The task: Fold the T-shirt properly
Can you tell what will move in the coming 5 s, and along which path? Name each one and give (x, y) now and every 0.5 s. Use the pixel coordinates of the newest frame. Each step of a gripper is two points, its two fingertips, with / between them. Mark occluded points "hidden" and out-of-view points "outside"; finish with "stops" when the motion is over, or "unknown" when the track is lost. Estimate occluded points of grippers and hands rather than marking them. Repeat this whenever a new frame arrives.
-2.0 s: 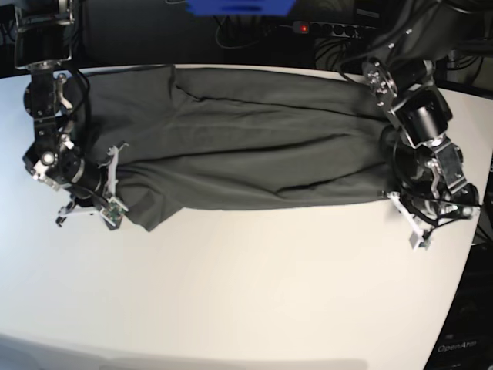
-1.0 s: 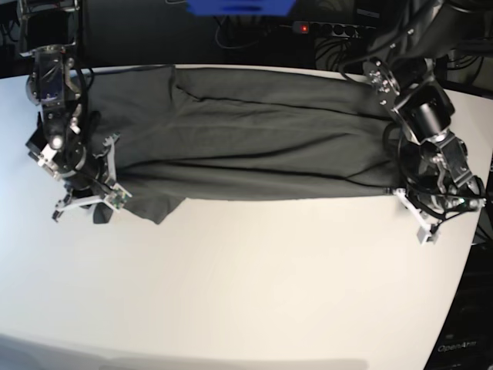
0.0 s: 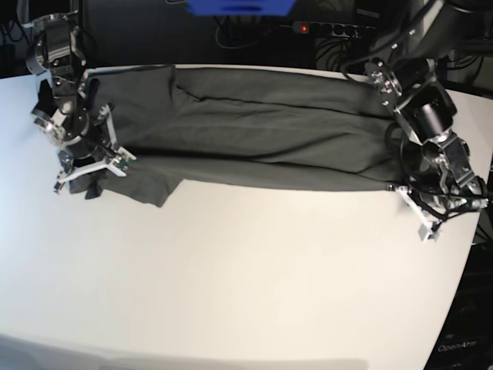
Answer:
dark grey T-shirt: (233, 129) (234, 129) (234, 126) (234, 123) (233, 120) (231, 118) (230, 117) (230, 115) stops
robot's left gripper: (407, 190)/(406, 189) (417, 196)/(415, 196) (418, 181)/(417, 181) (416, 180)/(414, 180) (414, 172)/(412, 172) (414, 162)/(413, 162) (419, 157)/(417, 157) (418, 151)/(416, 151) (423, 139)/(421, 139) (423, 132)/(421, 131) (431, 132)/(420, 129)
robot's right gripper: (105, 169)/(103, 171) (104, 169)/(102, 171) (99, 150)/(97, 152) (89, 147)/(88, 149) (84, 140)/(82, 142) (62, 139)/(60, 140) (61, 131)/(59, 131) (65, 111)/(63, 111) (70, 103)/(68, 103) (77, 98)/(75, 98) (85, 96)/(66, 101)

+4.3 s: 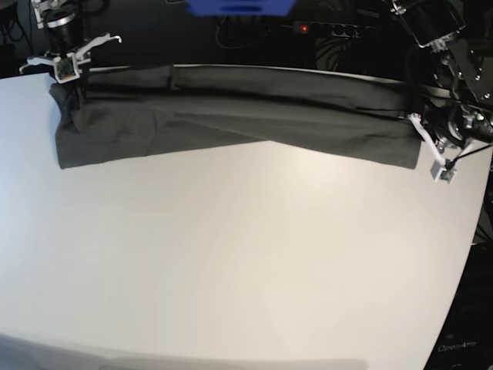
dark grey T-shirt: (233, 113) (233, 113) (233, 113) (233, 113) (233, 113) (233, 113) (233, 113) (233, 113) (234, 113) (234, 115) (233, 127)
robot's left gripper: (423, 133)/(421, 133) (423, 131)/(421, 130) (434, 133)/(417, 128) (433, 133)/(417, 128) (433, 133)/(417, 128) (445, 137)/(405, 125) (425, 161)/(417, 159) (419, 148)/(418, 147) (414, 139)/(413, 139) (411, 136)/(411, 136) (410, 143)/(409, 143)
robot's right gripper: (76, 100)/(74, 100) (78, 98)/(74, 99) (85, 97)/(62, 102) (29, 119)/(4, 118) (24, 127)/(24, 127) (30, 130)/(29, 129) (33, 132)/(33, 132) (39, 125)/(39, 125) (69, 127)/(68, 127) (82, 126)/(81, 126) (77, 139)/(76, 139)

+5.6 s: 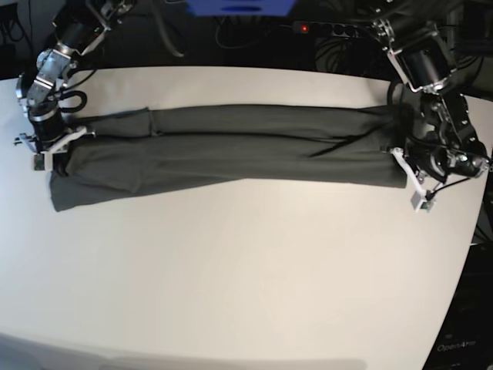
dark grey T-shirt: (223, 150) (208, 163) (194, 168) (192, 170) (193, 170) (197, 173) stops
robot's left gripper: (397, 156)/(396, 156) (370, 174)/(369, 174) (336, 197)/(335, 197) (336, 199)/(335, 199) (341, 194)/(340, 193) (347, 192)/(347, 192) (389, 183)/(388, 183) (392, 181)/(391, 181) (386, 192)/(385, 191) (396, 191)/(395, 191) (397, 186)/(383, 183)
robot's right gripper: (61, 170)/(60, 170) (47, 180)/(46, 180) (41, 182)/(40, 181) stops

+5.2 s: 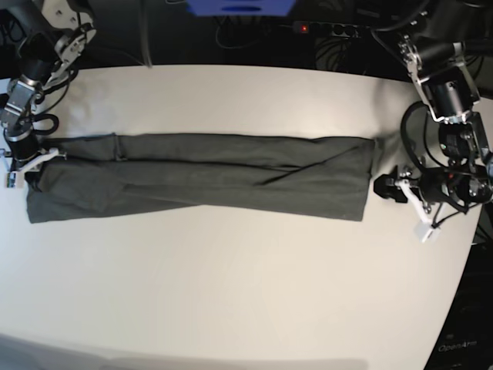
robot's left gripper: (391, 191)/(377, 189) (380, 177)/(367, 177) (379, 178)/(367, 177) (378, 183)/(366, 183) (371, 179)/(359, 180) (369, 181)/(358, 182) (364, 181)/(352, 181) (356, 175)/(354, 175) (343, 177)/(341, 177) (331, 184)/(329, 184) (324, 199)/(322, 198)

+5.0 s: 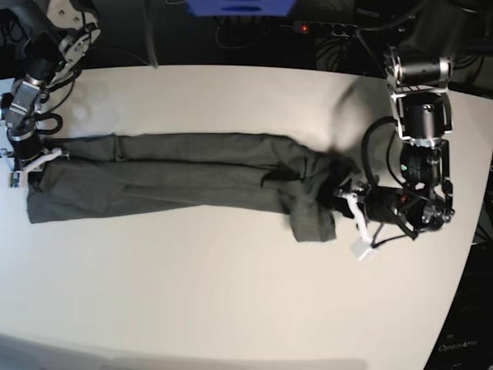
dark grey T-shirt: (190, 177) (166, 178) (155, 178) (150, 178) (147, 178) (146, 178) stops
robot's left gripper: (324, 199)/(322, 198) (270, 210)/(268, 208) (228, 201)/(225, 199) (200, 193)/(198, 191) (194, 186)/(192, 184) (188, 184)/(186, 183) (179, 193)/(177, 191) (177, 198)/(175, 196) (160, 196)/(158, 195) (160, 195)/(158, 194) (167, 195)/(146, 182)
robot's right gripper: (46, 182)/(46, 182) (49, 182)/(48, 182) (50, 183)/(50, 183) (51, 185)/(50, 185) (51, 185)/(51, 185) (53, 185)/(52, 185) (53, 185)/(52, 185) (53, 185)/(53, 185) (58, 187)/(58, 187) stops

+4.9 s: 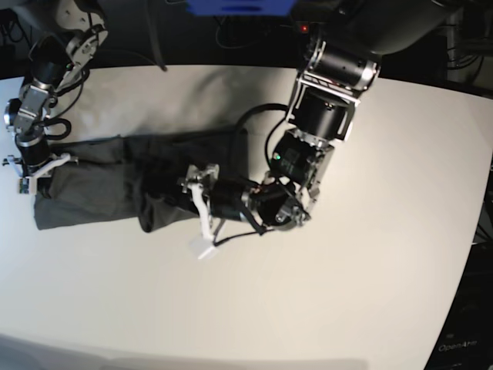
robot's left gripper: (164, 195)/(151, 187) (173, 199)/(146, 183) (205, 192)/(178, 180) (213, 184)/(187, 170) (213, 187)/(187, 174) (199, 190)/(197, 189) (212, 186)/(211, 187) (224, 181)/(223, 181) (236, 182)/(236, 182) (231, 200)/(231, 200) (203, 194)/(202, 194)
robot's right gripper: (58, 187)/(57, 187) (58, 187)/(58, 187) (58, 187)/(58, 187) (58, 187)/(58, 187) (58, 187)/(58, 187) (58, 187)/(58, 187) (58, 185)/(58, 186) (50, 178)/(49, 178) (41, 181)/(41, 181) (24, 191)/(23, 191) (23, 187)/(23, 187)

